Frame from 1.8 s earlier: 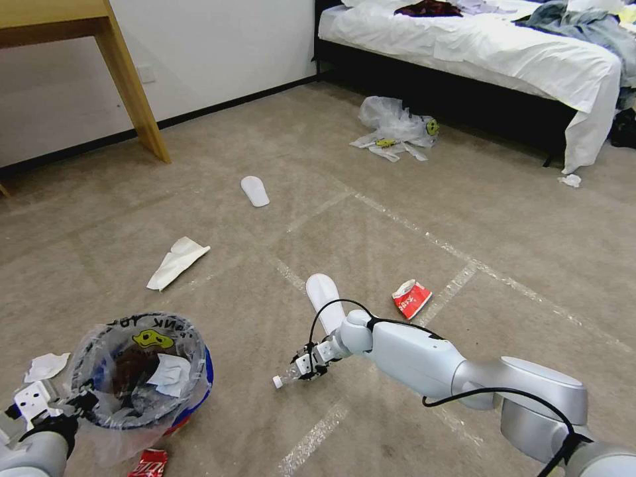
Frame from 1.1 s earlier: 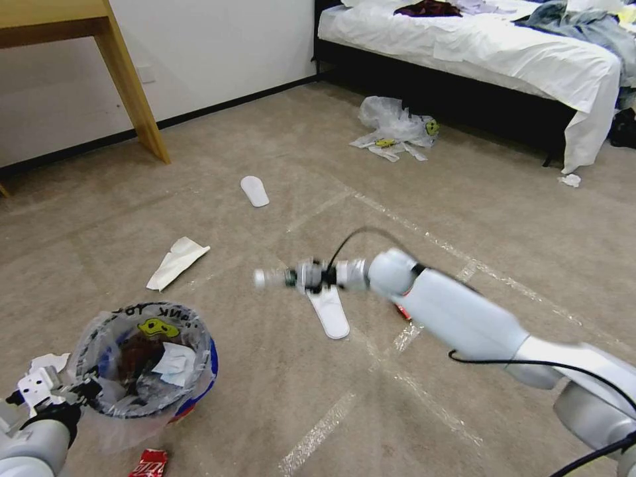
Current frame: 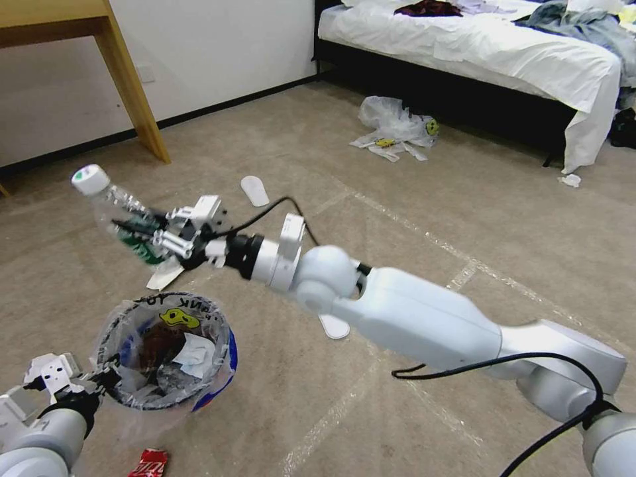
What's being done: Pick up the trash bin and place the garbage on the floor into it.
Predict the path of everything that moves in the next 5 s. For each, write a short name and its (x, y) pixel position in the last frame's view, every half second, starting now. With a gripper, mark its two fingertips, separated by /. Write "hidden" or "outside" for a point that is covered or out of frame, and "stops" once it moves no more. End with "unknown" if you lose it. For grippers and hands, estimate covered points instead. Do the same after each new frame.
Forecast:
clear plastic bottle with green label: (126, 221) (128, 265) (142, 312) (148, 332) (153, 343) (154, 352) (148, 349) (151, 353) (162, 359) (173, 365) (174, 364)
robot's right gripper: (131, 208)/(124, 217) (132, 259)/(125, 268) (144, 301)/(138, 310) (147, 319)/(142, 328) (154, 332)/(149, 341) (155, 339)/(151, 348) (144, 333)/(139, 342) (150, 339)/(145, 348) (159, 327)/(140, 363) (165, 320)/(139, 369) (150, 213)/(110, 259)

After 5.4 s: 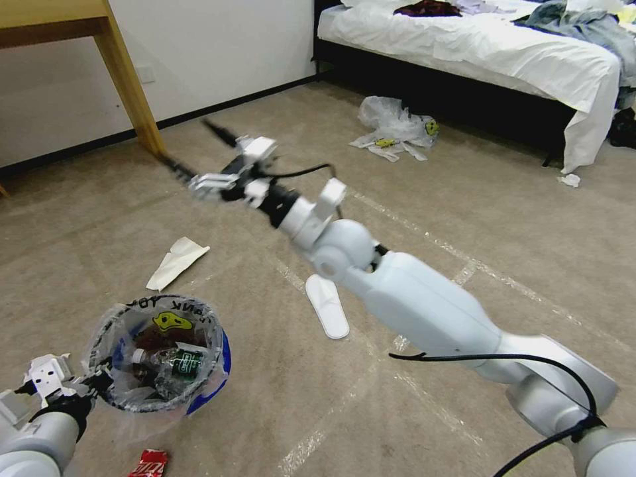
blue trash bin with plastic liner: (159, 359) (154, 358) (152, 359) (153, 360) (154, 361) (154, 361) (155, 362) (154, 362) (148, 362) (145, 362) (141, 362)
clear plastic bottle with green label: (170, 363) (165, 361) (163, 361) (164, 362) (165, 363) (165, 363) (166, 364) (164, 364) (159, 363) (155, 364) (152, 364)
crushed red paper cup: hidden (411, 299) (411, 299) (411, 299) (411, 299) (411, 299) (411, 299) (409, 298) (390, 294) (361, 288) (349, 287)
white slipper: (327, 306) (327, 306) (327, 306) (327, 306) (327, 306) (327, 306) (327, 306) (325, 306) (307, 307) (281, 310) (270, 311)
robot's left gripper: (109, 360)/(109, 360) (100, 362)/(100, 361) (102, 360)/(103, 360) (100, 360)/(101, 359) (103, 360)/(104, 360) (103, 359)/(103, 359) (105, 360)/(106, 359) (104, 360)/(105, 360) (97, 360)/(97, 359) (96, 361)/(96, 361) (90, 362)/(91, 362)
robot's right gripper: (213, 119)/(168, 150) (312, 114)/(272, 129) (483, 154)/(437, 157) (525, 202)/(474, 200) (520, 211)/(471, 208) (515, 216)/(466, 212) (510, 221)/(462, 218) (510, 222)/(462, 219) (509, 220)/(461, 217) (505, 221)/(457, 217) (499, 222)/(452, 218)

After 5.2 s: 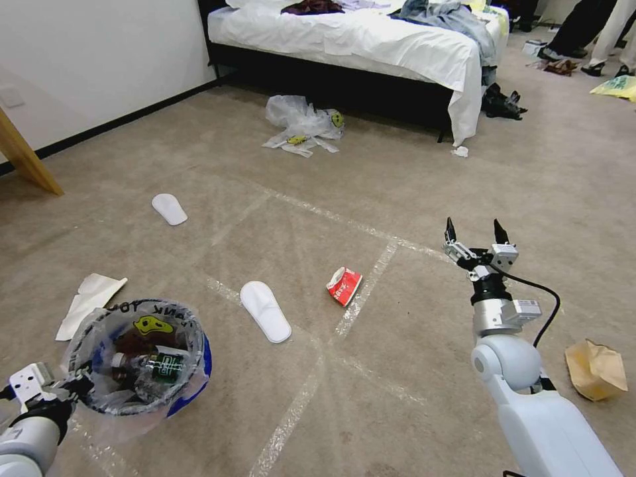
blue trash bin with plastic liner: (140, 363) (133, 363) (127, 364) (124, 364) (123, 364) (121, 365) (120, 366) (119, 367) (121, 367) (119, 371) (119, 371)
clear plastic bottle with green label: (150, 365) (143, 366) (138, 367) (135, 367) (134, 367) (132, 368) (131, 370) (130, 371) (133, 370) (130, 374) (130, 374)
crushed red paper cup: (344, 286) (344, 286) (344, 295) (346, 317) (348, 339) stops
white slipper: (265, 312) (265, 312) (263, 322) (260, 347) (257, 372) (256, 378) stops
robot's left gripper: (88, 364)/(89, 363) (77, 367)/(78, 366) (70, 368)/(71, 368) (69, 369)/(70, 368) (69, 368)/(70, 368) (66, 370)/(66, 369) (66, 370)/(67, 369) (66, 371)/(66, 371) (68, 371)/(68, 370) (65, 376)/(65, 375) (66, 378)/(67, 378)
robot's right gripper: (498, 222)/(451, 219) (499, 225)/(452, 224) (501, 227)/(453, 226) (499, 228)/(452, 226) (496, 229)/(450, 227) (486, 225)/(441, 225) (412, 233)/(375, 236) (387, 260)/(352, 259) (381, 271)/(347, 266) (364, 318)/(333, 305) (366, 341)/(335, 328)

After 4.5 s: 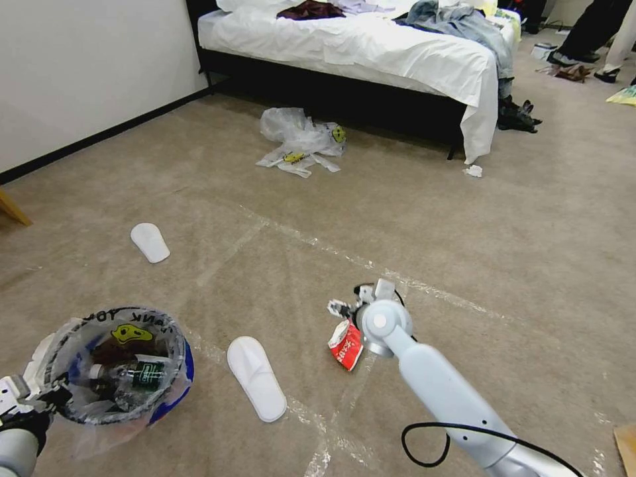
blue trash bin with plastic liner: (119, 371) (119, 371) (119, 372) (118, 373) (121, 372) (125, 365) (146, 350) (162, 345) (166, 345) stops
clear plastic bottle with green label: (130, 374) (130, 374) (130, 375) (129, 376) (132, 375) (136, 367) (160, 352) (176, 348) (179, 348) stops
crushed red paper cup: (349, 344) (349, 344) (349, 344) (349, 344) (349, 343) (352, 308) (344, 220) (247, 164) (206, 210) (184, 279) (180, 307)
robot's left gripper: (65, 376)/(65, 375) (66, 378)/(67, 378) (63, 378)/(64, 378) (63, 377)/(63, 377) (67, 376)/(67, 376) (73, 372)/(73, 372) (90, 349)/(91, 349) (114, 342)/(114, 342) (116, 342)/(116, 342) stops
robot's right gripper: (364, 318)/(333, 305) (366, 341)/(335, 328) (356, 339)/(328, 328) (351, 339)/(330, 332) (346, 335)/(340, 333) (348, 316)/(348, 316) (352, 223)/(352, 223) (261, 152)/(261, 152) (178, 254)/(178, 254) (185, 293)/(184, 293) (185, 312)/(184, 312)

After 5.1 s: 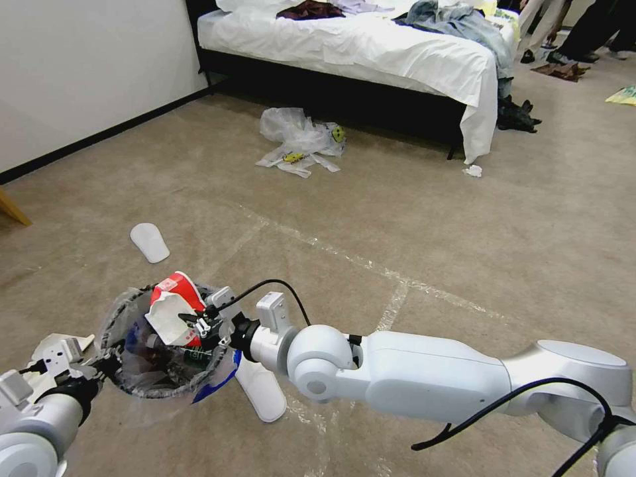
blue trash bin with plastic liner: (171, 346) (171, 345) (171, 344) (172, 345) (166, 346) (160, 347) (154, 348) (137, 352) (119, 357) (114, 360) (108, 363)
clear plastic bottle with green label: (183, 349) (183, 348) (183, 348) (184, 350) (179, 350) (173, 351) (168, 352) (151, 355) (134, 359) (130, 361) (125, 364)
crushed red paper cup: (180, 311) (179, 319) (181, 328) (182, 362) (176, 362) (170, 362) (164, 363) (147, 369) (130, 375) (126, 378) (121, 381)
robot's left gripper: (122, 343)/(123, 342) (125, 342)/(126, 341) (126, 342)/(126, 341) (126, 343)/(126, 343) (124, 345)/(124, 345) (123, 346)/(123, 346) (115, 346)/(115, 345) (84, 358)/(85, 358) (66, 361)/(67, 360) (59, 365)/(59, 365) (52, 370)/(53, 369)
robot's right gripper: (183, 315)/(183, 315) (182, 325)/(182, 326) (189, 328)/(181, 334) (203, 317)/(173, 339) (214, 290)/(170, 319) (229, 273)/(185, 300) (256, 253)/(213, 275) (277, 276)/(238, 295) (272, 330)/(237, 353) (281, 355)/(249, 377) (280, 365)/(250, 385)

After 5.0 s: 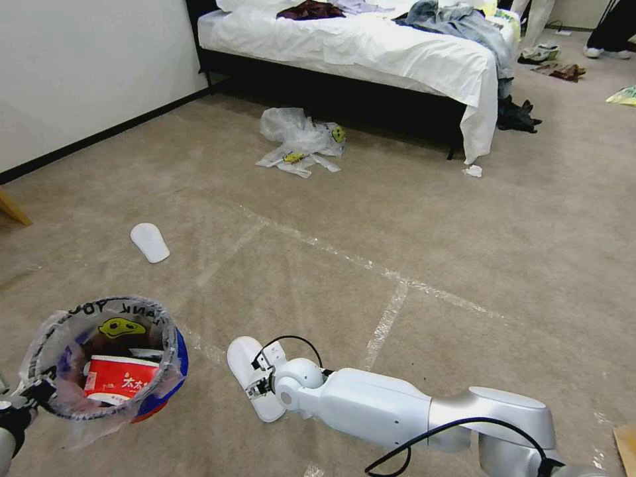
robot's right gripper: (280, 365)/(250, 385) (271, 363)/(243, 381) (266, 363)/(239, 381) (271, 360)/(244, 377) (262, 354)/(234, 370) (258, 358)/(232, 374) (263, 354)/(238, 368) (265, 355)/(237, 371) stops

